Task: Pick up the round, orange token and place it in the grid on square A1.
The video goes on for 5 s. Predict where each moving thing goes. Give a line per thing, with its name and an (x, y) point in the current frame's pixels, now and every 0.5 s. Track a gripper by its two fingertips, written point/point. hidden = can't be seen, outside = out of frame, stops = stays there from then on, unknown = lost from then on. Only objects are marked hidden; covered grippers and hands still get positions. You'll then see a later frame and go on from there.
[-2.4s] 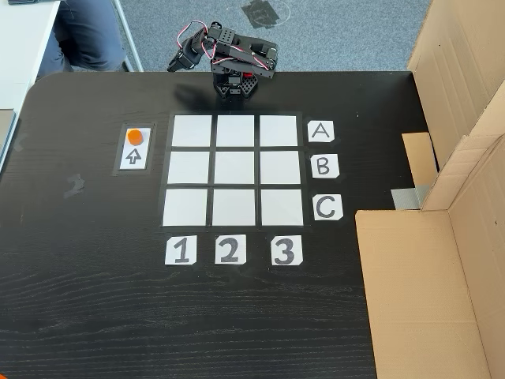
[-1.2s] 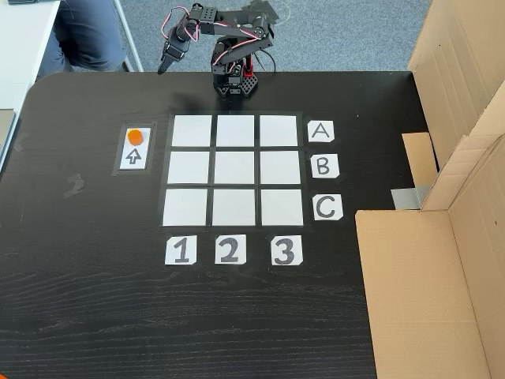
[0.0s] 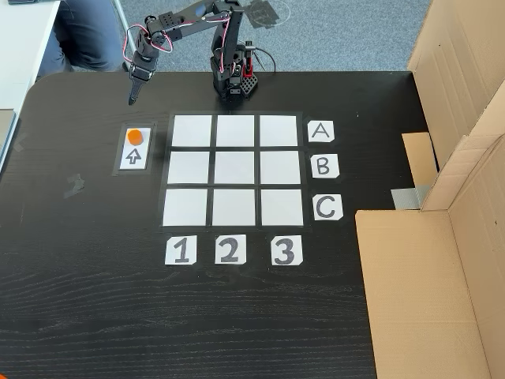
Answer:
round orange token: (135, 137) (135, 137) (135, 137) (135, 137) (135, 137) (135, 137) (135, 137) (135, 137) (134, 136) (130, 133) (131, 128)
gripper: (133, 94)/(131, 105) (135, 113)/(133, 125) (136, 121)/(134, 134) (131, 124)/(129, 139) (135, 127)/(133, 142) (134, 129)/(132, 144) (137, 131)/(136, 146) (138, 132)/(137, 143) (138, 132)/(137, 141) (135, 133)/(134, 140) (131, 126)/(130, 133)

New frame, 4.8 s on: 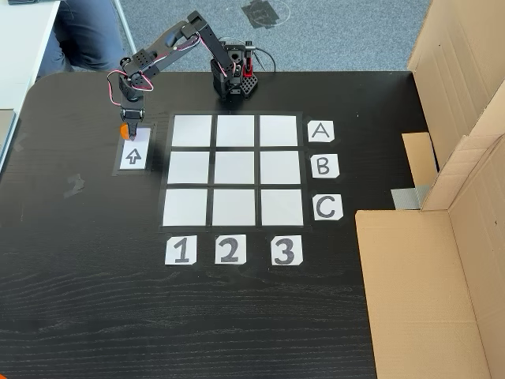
round orange token: (128, 132) (135, 122) (142, 111) (164, 110) (183, 111) (187, 114) (190, 120) (190, 124) stops
gripper: (132, 130)/(132, 137) (130, 119)/(129, 126) (146, 109)/(147, 116) (169, 106)/(171, 113) (187, 109)/(190, 116) (189, 112)/(192, 119) (192, 118)/(196, 125) (192, 121)/(196, 128) (192, 122)/(196, 129) (194, 122)/(203, 136) (192, 122)/(202, 136)

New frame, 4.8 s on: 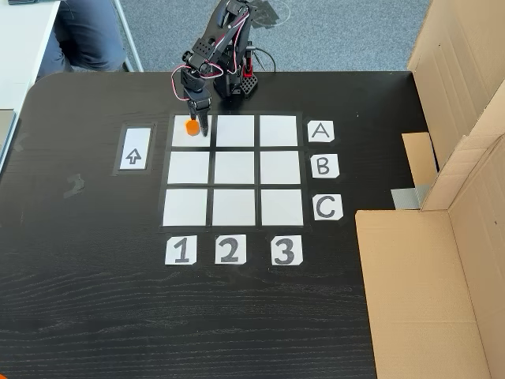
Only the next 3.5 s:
gripper: (194, 122)/(204, 136) (189, 122)/(198, 136) (170, 112)/(177, 125) (146, 76)/(148, 89) (149, 48)/(146, 60) (163, 56)/(160, 65) (169, 65)/(168, 67) (169, 67)/(169, 67)

